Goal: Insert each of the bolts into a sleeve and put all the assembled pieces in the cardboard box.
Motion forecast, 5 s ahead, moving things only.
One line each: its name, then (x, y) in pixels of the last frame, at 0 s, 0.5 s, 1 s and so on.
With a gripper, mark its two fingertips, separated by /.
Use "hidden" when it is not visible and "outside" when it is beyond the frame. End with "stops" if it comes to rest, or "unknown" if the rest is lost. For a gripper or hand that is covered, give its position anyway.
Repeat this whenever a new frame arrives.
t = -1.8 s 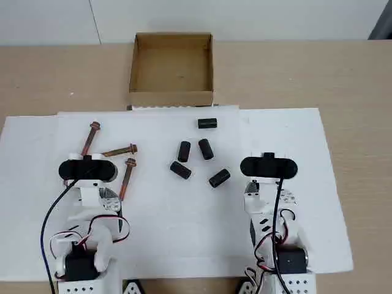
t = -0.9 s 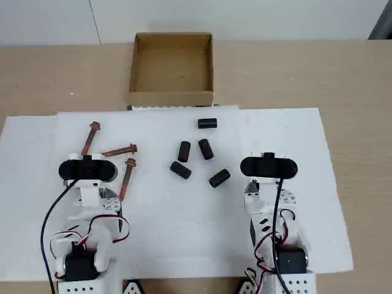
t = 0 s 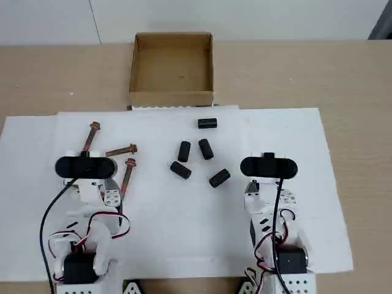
black cylindrical sleeve: (206, 149) (206, 149) (206, 149) (206, 149) (206, 149) (206, 149) (206, 149) (206, 149) (206, 149) (210, 149) (219, 148)
left gripper: (98, 155)/(104, 154) (92, 156)/(99, 156) (84, 149)/(92, 147) (83, 146)/(92, 143) (82, 155)/(93, 154) (81, 160)/(92, 159) (82, 160)/(94, 160) (84, 162)/(96, 162) (84, 162)/(96, 162) (83, 161)/(96, 161) (84, 155)/(98, 157)
right gripper: (257, 165)/(262, 165) (251, 167)/(256, 166) (253, 168)/(259, 168) (259, 159)/(268, 158) (244, 153)/(259, 149) (215, 153)/(233, 144) (200, 152)/(219, 142) (195, 153)/(215, 142) (196, 155)/(213, 146) (202, 155)/(215, 145) (215, 152)/(223, 142)

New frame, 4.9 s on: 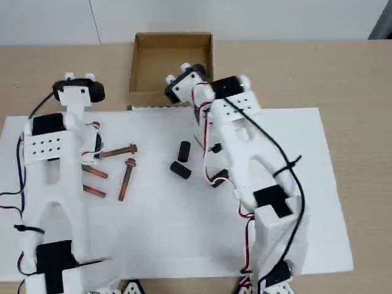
black cylindrical sleeve: (213, 149) (247, 140) (250, 140) (253, 140) (254, 140) (254, 140) (254, 140) hidden hidden hidden hidden
rusty flanged bolt: (116, 152) (116, 152) (116, 152) (116, 152) (116, 152) (116, 152) (117, 153) hidden hidden hidden (178, 146)
left gripper: (82, 160)/(96, 161) (89, 132)/(106, 138) (99, 133)/(112, 144) (109, 133)/(119, 150) (113, 136)/(122, 155) (116, 141)/(124, 159) (121, 147)/(126, 157) (118, 124)/(124, 130) (132, 124)/(140, 129) (150, 132)/(161, 135) (168, 140)/(181, 141)
right gripper: (208, 154)/(216, 144) (243, 144)/(253, 135) (246, 144)/(256, 135) (249, 144)/(259, 134) (249, 144)/(259, 134) (249, 144)/(259, 134) (250, 144)/(260, 135) (254, 130)/(265, 124) (245, 139)/(257, 133) (233, 153)/(246, 148) (222, 168)/(234, 163)

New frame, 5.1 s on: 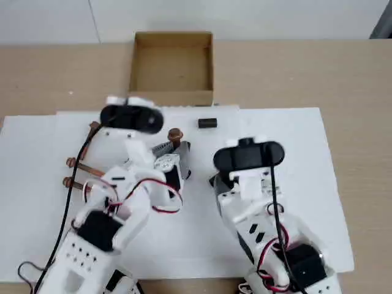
rusty flanged bolt: (178, 146) (165, 149) (157, 153) (165, 159) (169, 162) (171, 165) (176, 171) (182, 178) (185, 180) (187, 180) (207, 170)
left gripper: (172, 142)/(186, 142) (155, 144)/(169, 141) (144, 146)/(158, 141) (154, 151)/(167, 146) (158, 154)/(172, 149) (160, 159)/(175, 154) (166, 163)/(179, 165) (173, 166)/(184, 176) (174, 165)/(188, 184) (162, 159)/(181, 174) (135, 154)/(149, 156)
right gripper: (219, 171)/(232, 166) (200, 183)/(212, 175) (184, 193)/(196, 181) (181, 189)/(192, 176) (181, 189)/(192, 175) (180, 188)/(192, 174) (180, 188)/(192, 174) (181, 188)/(192, 174) (181, 188)/(192, 174) (183, 188)/(195, 174) (201, 177)/(214, 167)

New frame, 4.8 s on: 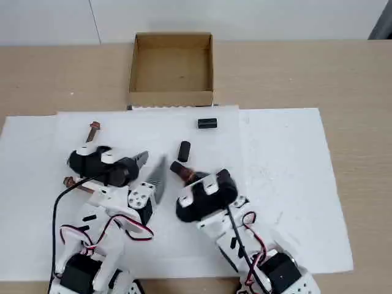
black cylindrical sleeve: (193, 181) hidden (215, 103) (199, 77) hidden hidden hidden hidden hidden hidden hidden
rusty flanged bolt: (190, 178) (232, 157) (218, 110) (199, 75) hidden hidden hidden hidden hidden hidden (198, 77)
left gripper: (147, 152)/(165, 155) (116, 156)/(124, 157) (114, 157)/(121, 156) stops
right gripper: (187, 187)/(198, 173) (223, 162)/(236, 157) (211, 117)/(225, 112) (194, 83)/(207, 76) (188, 70)/(201, 64) (189, 71)/(202, 65) (190, 73)/(203, 67) (191, 78)/(204, 72) (190, 83)/(202, 76) (193, 84)/(205, 76) (194, 85)/(206, 77)

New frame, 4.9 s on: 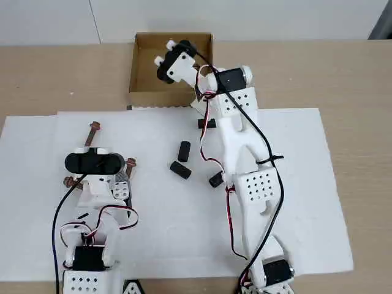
right gripper: (194, 85)/(206, 77) (193, 85)/(205, 78) (193, 88)/(206, 80) (192, 97)/(207, 86) (193, 107)/(209, 93) (197, 119)/(210, 103) (199, 124)/(210, 108) (200, 127)/(208, 113) (202, 129)/(207, 117) (209, 125)/(217, 114) (228, 148)/(237, 138)

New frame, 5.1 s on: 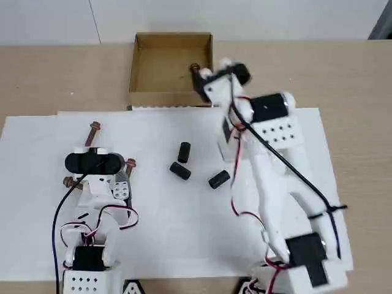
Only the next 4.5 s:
rusty flanged bolt: (89, 140) (89, 140) (89, 140) (89, 140) (89, 140) (89, 140) hidden hidden hidden (99, 153)
left gripper: (113, 157)/(120, 156) (105, 150)/(113, 149) (92, 138)/(101, 138) (82, 129)/(95, 132) (81, 128)/(99, 134) (82, 130)/(97, 140) (83, 128)/(96, 136) (85, 126)/(95, 132) (87, 116)/(96, 120) (94, 119)/(103, 123)
right gripper: (233, 154)/(242, 144) (266, 181)/(277, 175) (289, 186)/(301, 187) (292, 187)/(305, 188) (292, 183)/(305, 184) (292, 182)/(305, 184) (293, 181)/(306, 183) (294, 180)/(307, 182) (295, 177)/(309, 178) (294, 176)/(307, 177)

